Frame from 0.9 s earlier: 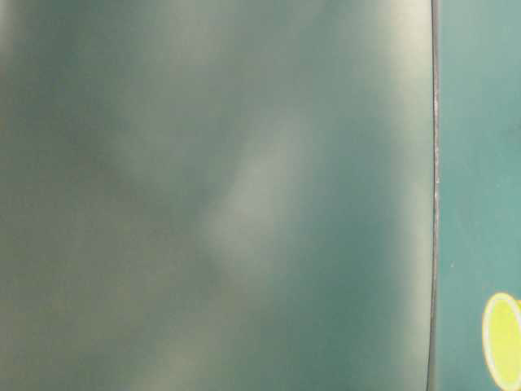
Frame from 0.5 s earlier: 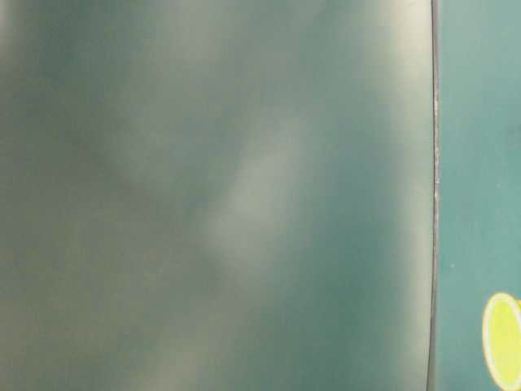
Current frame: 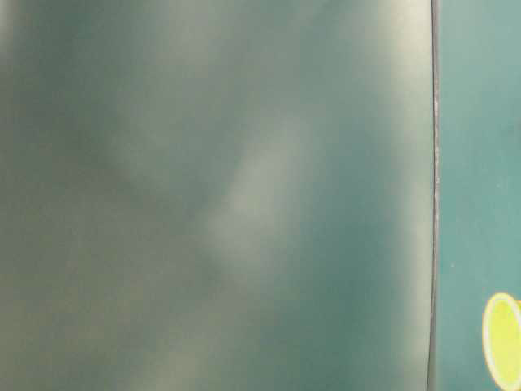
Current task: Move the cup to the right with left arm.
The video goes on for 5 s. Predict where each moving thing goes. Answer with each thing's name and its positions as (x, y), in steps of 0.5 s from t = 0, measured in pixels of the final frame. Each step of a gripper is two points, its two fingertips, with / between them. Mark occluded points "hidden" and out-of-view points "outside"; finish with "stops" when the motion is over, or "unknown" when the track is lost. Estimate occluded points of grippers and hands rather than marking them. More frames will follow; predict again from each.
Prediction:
yellow cup: (508, 342) (508, 342) (508, 342) (508, 342) (508, 341) (507, 334) (509, 323) (510, 315) (496, 310) (474, 269) (460, 163)
black two-finger gripper: outside outside outside outside (505, 360)/(519, 389) (514, 338)/(519, 375) (517, 322)/(519, 357) (519, 310)/(519, 342) (500, 300)/(519, 319) (477, 256)/(505, 258) (462, 157)/(485, 142)

